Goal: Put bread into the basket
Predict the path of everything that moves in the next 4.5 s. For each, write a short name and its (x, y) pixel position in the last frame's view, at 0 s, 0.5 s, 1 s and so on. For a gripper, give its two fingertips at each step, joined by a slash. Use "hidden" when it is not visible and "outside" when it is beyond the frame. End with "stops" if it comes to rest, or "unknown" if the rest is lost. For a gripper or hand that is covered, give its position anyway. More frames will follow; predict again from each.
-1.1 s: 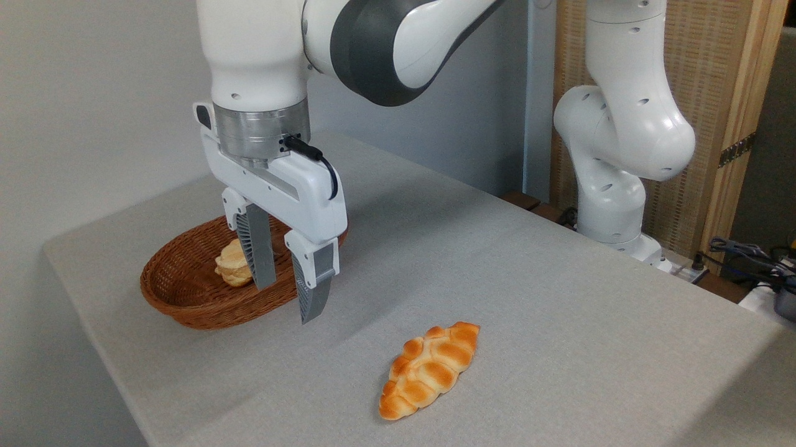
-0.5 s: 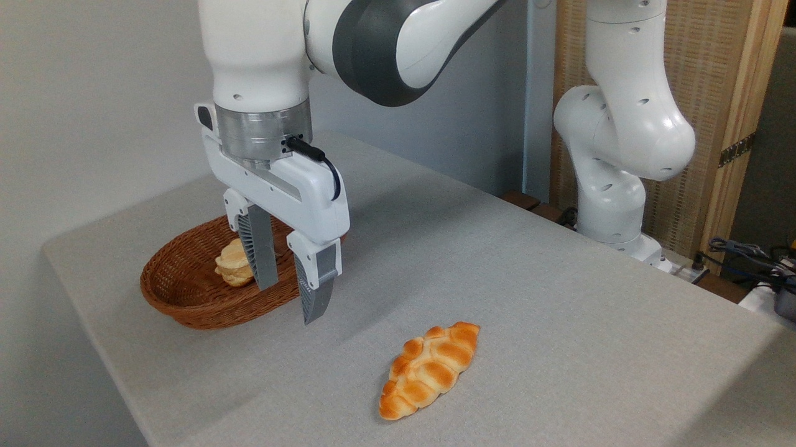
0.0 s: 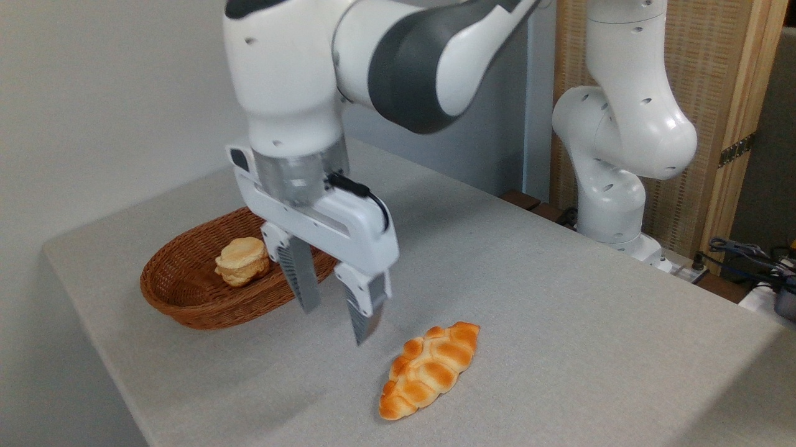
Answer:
braided golden bread loaf: (429, 370) (429, 370) (429, 370) (429, 370) (429, 370) (411, 356) (336, 294) (281, 243) (245, 241) (232, 250)
white two-finger robot gripper: (311, 310)/(364, 343) (350, 339)/(405, 374) (381, 364)/(437, 400) (379, 372)/(433, 410) (379, 375)/(428, 409) (371, 363)/(397, 385) (298, 292)/(320, 313) (248, 238)/(269, 259) (212, 238)/(239, 258) (194, 241)/(234, 264)

